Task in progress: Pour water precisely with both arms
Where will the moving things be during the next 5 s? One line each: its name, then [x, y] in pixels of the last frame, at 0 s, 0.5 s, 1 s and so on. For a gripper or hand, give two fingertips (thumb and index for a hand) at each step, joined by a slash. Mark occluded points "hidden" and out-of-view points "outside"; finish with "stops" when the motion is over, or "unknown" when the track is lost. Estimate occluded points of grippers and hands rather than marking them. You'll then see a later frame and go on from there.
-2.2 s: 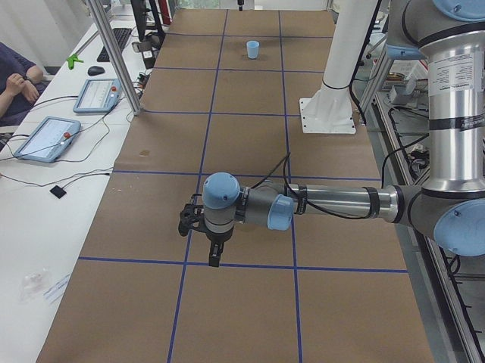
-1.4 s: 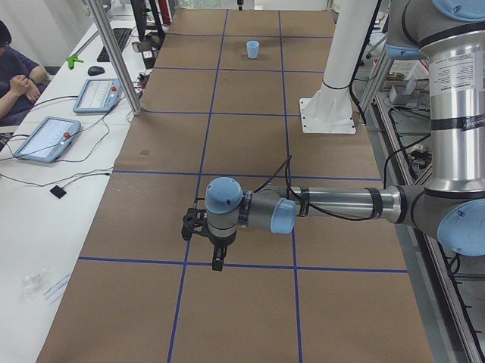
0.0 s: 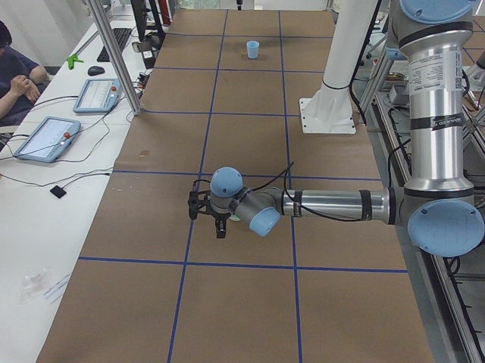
light green bowl: [234, 211] [234, 211] [234, 211] [234, 211] [235, 210] [235, 205] [225, 167] [218, 132] [221, 111] [224, 109] [225, 109]
hand on the left: [24, 77]/[29, 82] [27, 77]/[32, 82] [30, 77]/[35, 82] [33, 79]/[38, 83] [33, 79]/[37, 83] [33, 79]/[37, 83] [33, 78]/[38, 83] [34, 78]/[39, 83] [34, 78]/[39, 83] [34, 77]/[39, 82] [31, 68]/[35, 72]
hand on the right: [27, 92]/[33, 101] [27, 92]/[33, 101] [27, 93]/[33, 102] [27, 94]/[33, 102] [27, 94]/[33, 102] [27, 94]/[33, 102] [28, 94]/[33, 102] [28, 94]/[33, 101] [28, 94]/[33, 101] [28, 93]/[33, 101] [23, 74]/[27, 77]
robot's left gripper: [225, 229]/[225, 207] [233, 226]/[234, 204] [238, 225]/[239, 205] [239, 225]/[240, 210] [240, 220]/[240, 216] [238, 205]/[238, 205] [222, 159]/[222, 159] [224, 121]/[224, 120] [226, 115]/[226, 114] [228, 114]/[228, 114] [225, 113]/[222, 102]

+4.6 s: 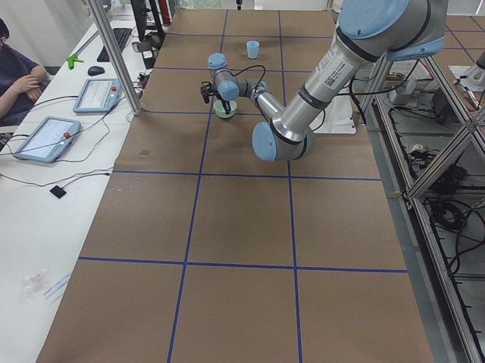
hand on the left: [34, 76]/[39, 82] [29, 65]/[33, 70] [25, 54]/[28, 58] [23, 49]/[27, 52] [24, 48]/[28, 51] [24, 48]/[29, 50] outside outside outside outside outside
hand on the right: [28, 92]/[33, 101] [22, 69]/[25, 70] [16, 45]/[16, 40] [13, 35]/[12, 27] [12, 35]/[11, 28] [11, 35]/[9, 29] [8, 34]/[6, 28] [5, 33]/[3, 28] stops
robot's left gripper: [228, 114]/[228, 113] [222, 111]/[218, 98] [213, 110]/[208, 97] [211, 116]/[207, 103] [208, 120]/[204, 106] [208, 123]/[203, 109] [209, 126]/[204, 112] stops
robot's right gripper: [241, 13]/[242, 8] [237, 12]/[238, 7] [251, 13]/[251, 8] [256, 21]/[259, 14] [260, 37]/[264, 29] [264, 49]/[268, 41] [261, 53]/[264, 45] [258, 53]/[261, 44] [256, 55]/[259, 46] stops

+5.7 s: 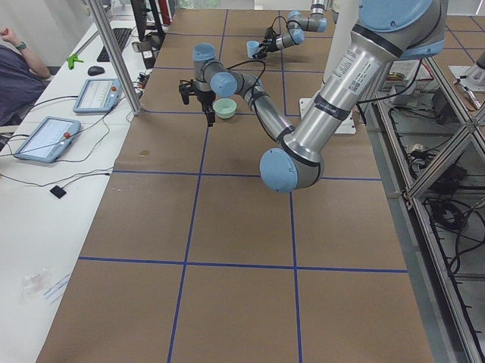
light blue cup: [252, 49] [252, 48] [252, 47] [249, 45] [245, 42] [241, 44] [238, 48] [236, 54] [236, 64] [236, 74] [235, 82]
robot's left gripper: [210, 127]/[206, 113] [210, 127]/[206, 113] [210, 127]/[206, 113] [210, 127]/[206, 113] [211, 127]/[206, 113] [210, 126]/[205, 112] [210, 126]/[205, 112] [208, 129]/[204, 115] [201, 148]/[202, 133] [196, 164]/[200, 148] [200, 171]/[205, 155]
robot's right gripper: [255, 58]/[258, 49] [254, 57]/[257, 48] [253, 56]/[256, 47] [251, 55]/[254, 48] [246, 51]/[249, 44] [242, 50]/[243, 43] [241, 56]/[239, 50] [242, 62]/[237, 56] [243, 71]/[237, 65] [244, 86]/[237, 79] [246, 92]/[238, 85]

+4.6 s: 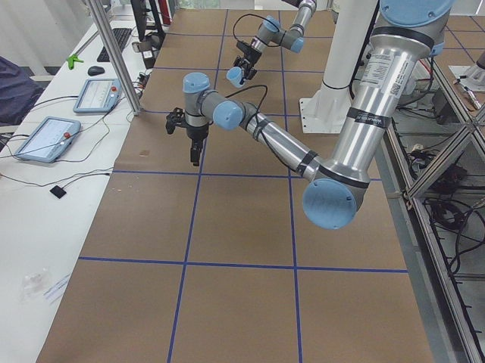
light blue cup: [236, 76] [235, 83] [234, 89] [233, 92] stops
robot's right gripper: [245, 88]/[237, 81] [246, 94]/[238, 87] [246, 98]/[238, 92] stops

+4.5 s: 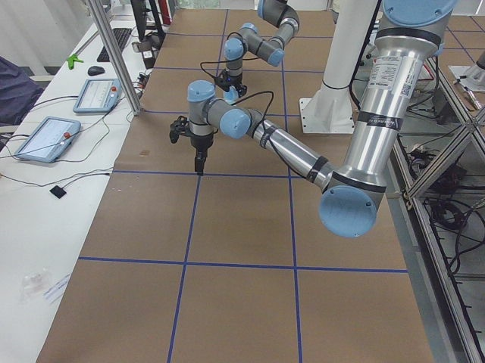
light blue cup: [230, 95] [231, 94] [231, 93] [228, 82] [225, 69] [224, 49] [224, 29] [226, 21] [231, 26] [235, 31] [237, 35]
robot's right gripper: [245, 99]/[235, 92] [245, 99]/[235, 92] [245, 98]/[236, 92] [243, 92]/[235, 86] [235, 80]/[228, 74] [229, 58]/[226, 50] [225, 35]/[227, 27] [229, 23]/[233, 17] [232, 28]/[236, 23] [235, 40]/[239, 35] [237, 45]/[240, 39]

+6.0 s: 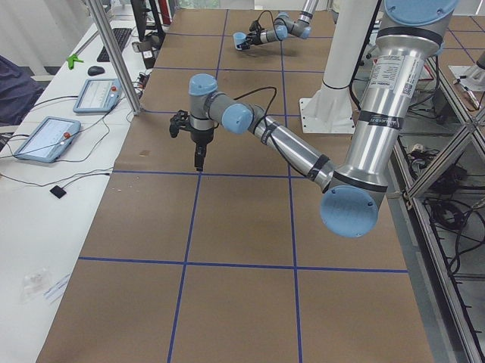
robot's left gripper: [200, 171]/[204, 154] [200, 171]/[204, 154] [200, 171]/[204, 154] [200, 171]/[204, 154] [200, 170]/[204, 153] [201, 171]/[205, 154] [202, 170]/[205, 153] [203, 155]/[205, 138] [214, 128]/[214, 111] [218, 116]/[216, 99] [219, 117]/[218, 101]
robot's right gripper: [239, 49]/[243, 42] [239, 49]/[243, 42] [240, 49]/[244, 41] [241, 48]/[245, 40] [243, 44]/[247, 35] [244, 41]/[248, 33] [244, 37]/[247, 29] [240, 30]/[241, 21] [237, 25]/[237, 16] [233, 20]/[231, 11] [230, 14]/[228, 6]

